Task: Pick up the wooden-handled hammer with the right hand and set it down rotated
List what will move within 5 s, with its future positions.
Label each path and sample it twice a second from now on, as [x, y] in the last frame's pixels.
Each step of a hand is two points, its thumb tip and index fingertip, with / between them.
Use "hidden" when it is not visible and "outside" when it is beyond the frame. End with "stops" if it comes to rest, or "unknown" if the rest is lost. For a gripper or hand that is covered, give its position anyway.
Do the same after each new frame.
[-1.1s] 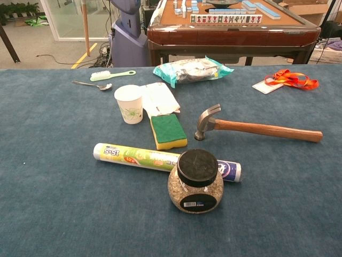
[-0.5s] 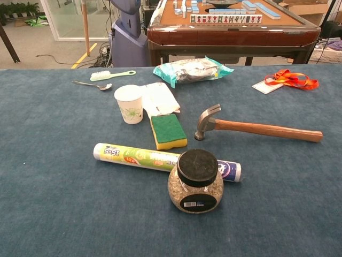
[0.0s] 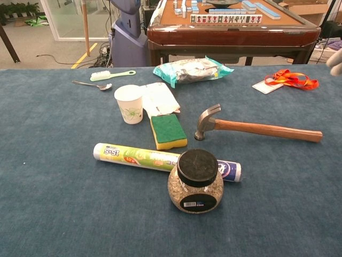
wooden-handled claw hammer: [256, 127] [256, 127] [256, 127] [256, 127] [256, 127] [257, 127] [257, 127] [259, 126] [262, 121] [264, 113] [264, 104]
right robot hand: [341, 104]/[327, 64] [282, 121]/[261, 89] [249, 131]/[233, 108] [241, 132]/[229, 119] [240, 130]/[230, 123] [240, 130]/[231, 124] [241, 130]/[233, 126] [242, 129]/[234, 125] [244, 125]/[236, 122] [247, 118]/[238, 115] [248, 111]/[239, 109]

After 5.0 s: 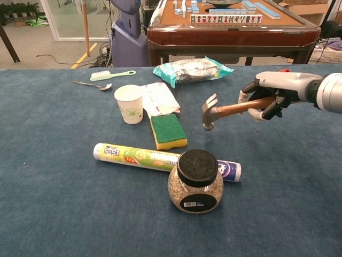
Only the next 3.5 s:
wooden-handled claw hammer: [265, 104] [256, 104] [242, 105] [231, 117] [254, 112] [281, 116] [281, 140] [278, 150]
right robot hand: [248, 110]/[239, 108] [237, 109]/[227, 108] [217, 108]/[208, 110] [208, 122]/[200, 124] [227, 115]/[220, 117] [251, 116]/[245, 110] [263, 128]/[249, 89] [294, 114]/[279, 64]

